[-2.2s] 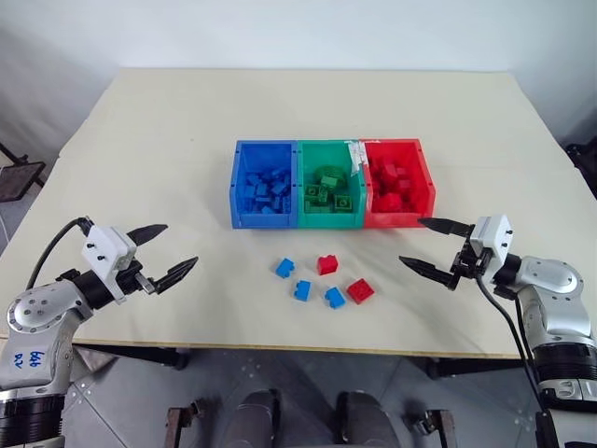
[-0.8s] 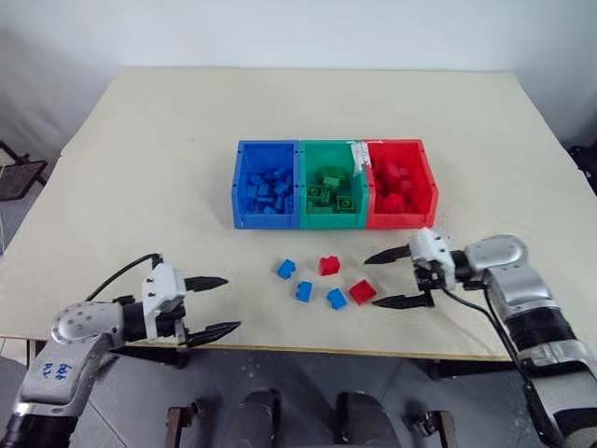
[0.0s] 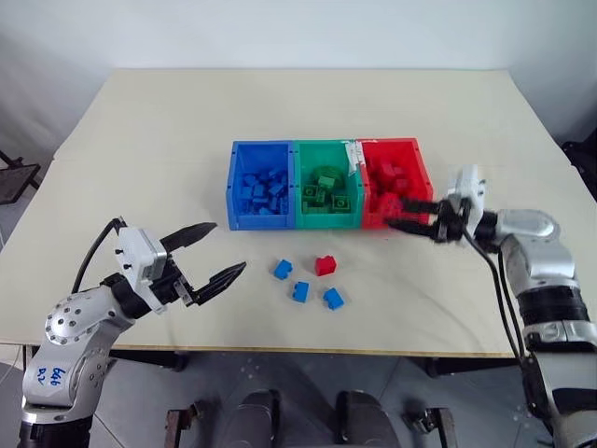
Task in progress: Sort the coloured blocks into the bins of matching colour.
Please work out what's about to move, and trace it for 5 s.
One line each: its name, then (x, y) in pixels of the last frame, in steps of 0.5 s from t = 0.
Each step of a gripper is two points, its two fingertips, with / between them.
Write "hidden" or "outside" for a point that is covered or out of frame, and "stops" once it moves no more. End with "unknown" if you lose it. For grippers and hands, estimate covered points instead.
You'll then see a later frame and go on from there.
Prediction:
large red block: (390, 206) (396, 175) (387, 172) (386, 172) (395, 175) (390, 172) (381, 168) (379, 168) (380, 171) (389, 173) (387, 173)
blue block: (333, 299) (337, 300) (334, 299) (334, 299) (339, 300) (315, 258) (264, 180) (255, 196) (257, 196) (266, 195) (264, 196)
left gripper: (217, 224)/(246, 262) (228, 222)/(254, 262) (255, 240)/(271, 285) (253, 262)/(266, 308) (224, 275)/(242, 319) (214, 272)/(238, 312) (194, 260)/(225, 291) (196, 250)/(227, 282) (208, 239)/(232, 273) (268, 236)/(284, 274) (317, 235)/(336, 266)
right gripper: (399, 202)/(384, 221) (413, 163)/(388, 193) (432, 209)/(415, 247) (400, 261)/(396, 303) (331, 285)/(336, 322) (309, 248)/(306, 270) (271, 161)/(256, 186) (313, 169)/(299, 206) (437, 246)/(428, 289) (446, 257)/(432, 300) (436, 254)/(420, 297)

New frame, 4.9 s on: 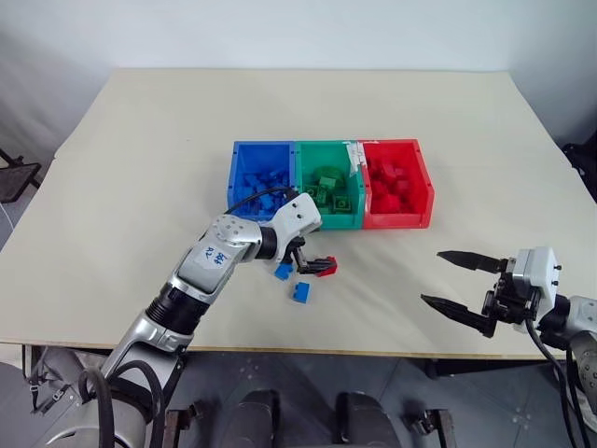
small red block: (326, 266) (326, 262) (325, 263) (339, 244) (385, 176) (380, 186) stops
blue block: (300, 292) (302, 292) (302, 292) (303, 292) (306, 291) (300, 291) (299, 291) (301, 289) (301, 289) (302, 289) (295, 263)
left gripper: (315, 233)/(336, 264) (324, 242)/(338, 272) (321, 251)/(336, 279) (331, 233)/(345, 254) (376, 163)/(394, 186) (365, 166)/(383, 199) (277, 201)/(290, 244) (217, 247)/(235, 284) (308, 255)/(312, 297) (317, 271)/(314, 306) (308, 255)/(309, 273)
right gripper: (437, 253)/(420, 296) (436, 260)/(419, 301) (434, 253)/(415, 294) (444, 247)/(421, 284) (488, 228)/(448, 250) (484, 228)/(442, 249) (418, 223)/(393, 261) (390, 240)/(385, 286) (409, 261)/(402, 304) (424, 272)/(412, 315) (428, 259)/(412, 299)

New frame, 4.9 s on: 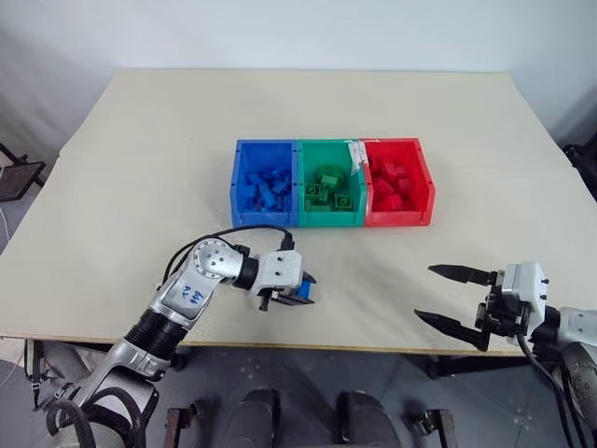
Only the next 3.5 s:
blue block: (302, 288) (269, 160) (252, 183) (258, 203) (268, 202) stops
blue block: hidden (286, 267) (281, 267) (279, 268) (286, 267) (285, 267) (276, 231) (261, 182)
left gripper: (316, 282)/(314, 301) (274, 146)/(289, 160) (257, 152)/(285, 177) (187, 235)/(210, 274) (212, 256)/(237, 292) (268, 249)/(297, 273) (262, 221)/(284, 238) (251, 181)/(269, 189)
right gripper: (427, 268)/(414, 310) (431, 222)/(404, 258) (428, 207)/(398, 242) (396, 220)/(381, 262) (396, 243)/(390, 287) (416, 261)/(407, 306) (417, 244)/(398, 285) (427, 217)/(397, 250)

